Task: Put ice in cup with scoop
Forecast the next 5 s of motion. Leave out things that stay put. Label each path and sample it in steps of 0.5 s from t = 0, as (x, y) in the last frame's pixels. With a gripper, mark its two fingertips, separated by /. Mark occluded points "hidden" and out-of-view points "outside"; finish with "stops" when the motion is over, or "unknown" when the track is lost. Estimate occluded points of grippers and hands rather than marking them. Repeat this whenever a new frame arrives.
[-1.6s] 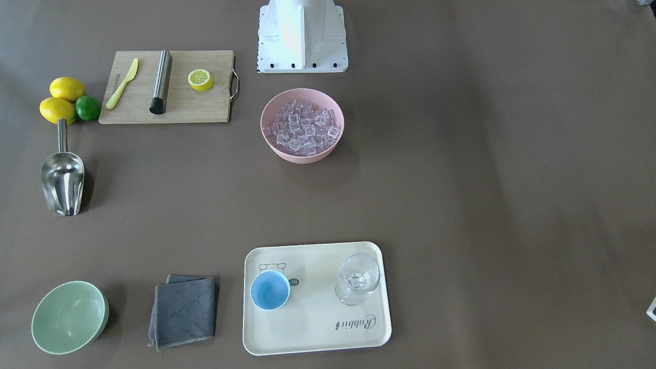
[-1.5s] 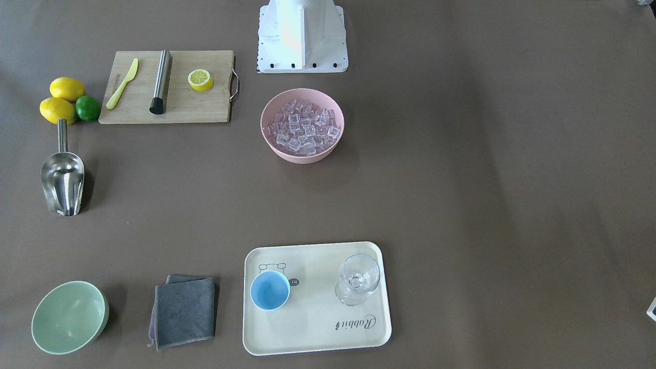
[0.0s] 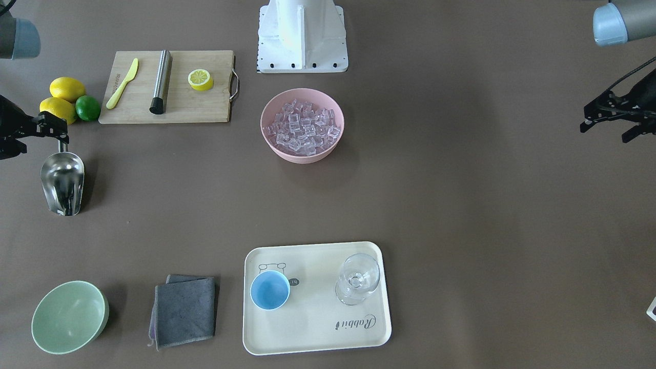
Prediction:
metal scoop: (63, 174) (63, 174) (63, 174) (63, 173) (64, 170) (64, 166) (64, 157) (69, 147) (118, 125) (166, 104) (187, 105)
robot's left gripper: (620, 135)/(581, 127) (557, 136)/(521, 118) (504, 133)/(472, 109) (459, 131)/(434, 101) (408, 134)/(387, 102) (385, 139)/(367, 108) (378, 143)/(365, 112) (368, 147)/(360, 118) (357, 160)/(350, 132) (349, 159)/(344, 132) (343, 155)/(341, 129)
robot's right gripper: (68, 140)/(29, 149) (77, 129)/(40, 138) (76, 131)/(40, 139) (79, 134)/(47, 140) (79, 138)/(65, 140) (78, 129)/(70, 131) (69, 116)/(60, 118) (81, 113)/(72, 117) (97, 94)/(88, 100) (120, 92)/(115, 100) (141, 78)/(139, 86)

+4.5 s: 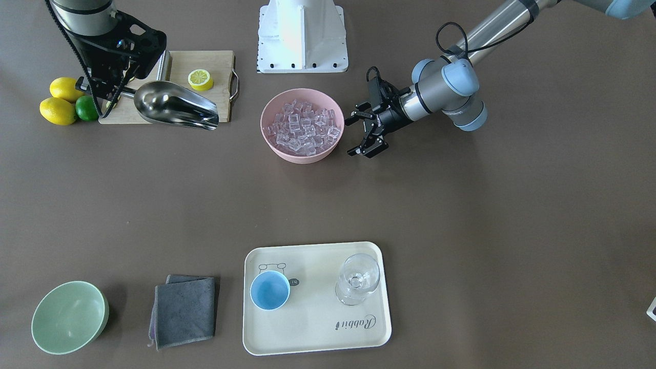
metal scoop: (166, 104) (187, 105) (208, 106) (227, 107) (237, 115) (244, 118) (251, 119) (257, 121) (264, 121) (271, 121) (276, 122)
robot's left gripper: (349, 159)/(344, 132) (343, 155)/(341, 129) (339, 158)/(335, 131) (335, 158)/(332, 130) stops
robot's right gripper: (120, 92)/(115, 100) (141, 78)/(139, 86) (156, 84)/(155, 93) (179, 104)/(179, 113) (190, 110)/(190, 118) (189, 104)/(189, 113) (196, 101)/(195, 109) (208, 102)/(207, 110) (221, 100)/(220, 108) (231, 104)/(230, 112) (240, 108)/(238, 116)

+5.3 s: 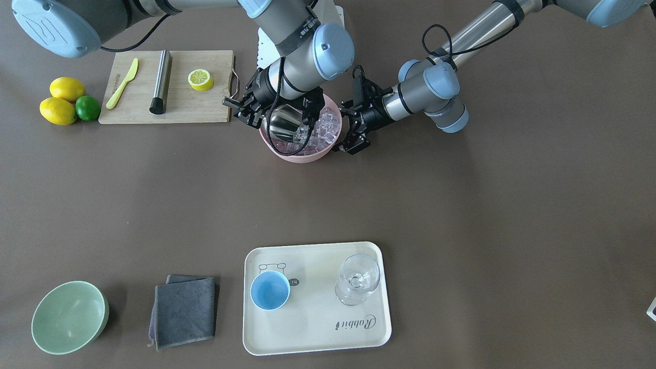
metal scoop: (279, 122) (275, 120) (276, 120) (280, 121) (283, 121) (286, 119) (282, 110) (276, 96) (268, 86) (244, 116) (223, 157)
clear ice cubes: (302, 134) (305, 134) (307, 134) (309, 133) (312, 132) (316, 129) (303, 117) (284, 102) (264, 90) (240, 118) (221, 155)
robot's left gripper: (333, 155)/(330, 128) (333, 155)/(330, 128) (334, 156)/(331, 129) (333, 156)/(330, 129) (331, 156)/(328, 128) (331, 156)/(328, 128) (332, 157)/(328, 129) (332, 157)/(329, 129) (334, 158)/(331, 130) (348, 162)/(343, 133) (364, 161)/(356, 131)
robot's right gripper: (239, 107)/(237, 115) (236, 108)/(234, 116) (236, 106)/(234, 114) (237, 109)/(235, 116) (241, 111)/(239, 118) (247, 112)/(244, 119) (242, 106)/(239, 113) (234, 95)/(231, 102) (234, 86)/(229, 93) (220, 98)/(213, 104) (183, 132)/(174, 138)

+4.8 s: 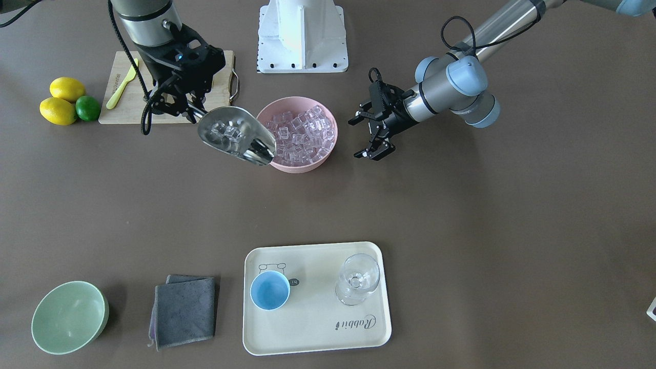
metal scoop: (232, 132) (214, 184) (209, 219) (221, 228) (234, 237) (239, 236) (229, 234) (204, 235) (179, 235) (138, 224) (84, 201)
clear ice cubes: (228, 132) (213, 180) (209, 213) (221, 225) (234, 237) (243, 252) (252, 266) (262, 277) (272, 287) (277, 292) (277, 292)
robot's left gripper: (356, 161)/(350, 131) (374, 162)/(363, 131) (405, 161)/(385, 131) (436, 163)/(411, 137) (472, 169)/(441, 146) (491, 169)/(457, 148) (560, 158)/(520, 143) (653, 123)/(610, 120) outside outside outside
robot's right gripper: (201, 116)/(193, 122) (173, 145)/(163, 150) (190, 172)/(180, 177) (204, 186)/(194, 191) (214, 177)/(204, 182) (213, 165)/(202, 170) (211, 167)/(201, 172) (210, 169)/(200, 174) (182, 174)/(170, 179) (106, 146)/(94, 149) (56, 112)/(44, 113)

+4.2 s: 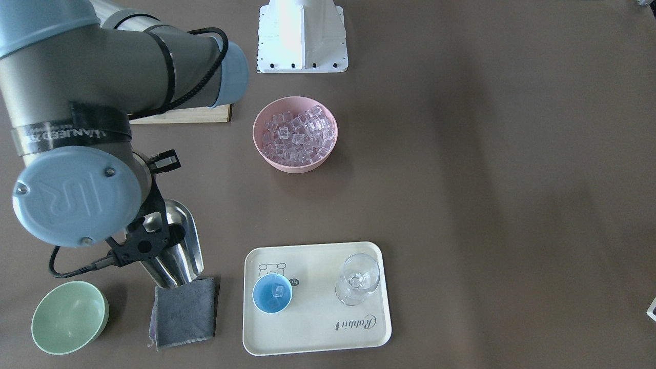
metal scoop: (167, 236) (113, 213) (58, 190) (19, 178) (9, 185) (8, 203) (10, 210) (13, 213) (16, 216) stops
robot's right gripper: (147, 168)/(134, 172) (79, 124)/(66, 126) (43, 113)/(32, 113) (40, 132)/(30, 132) (25, 140)/(15, 140) (21, 160)/(11, 160) (31, 176)/(21, 176) (37, 176)/(28, 175) (44, 178)/(25, 176) (48, 180)/(7, 177) outside

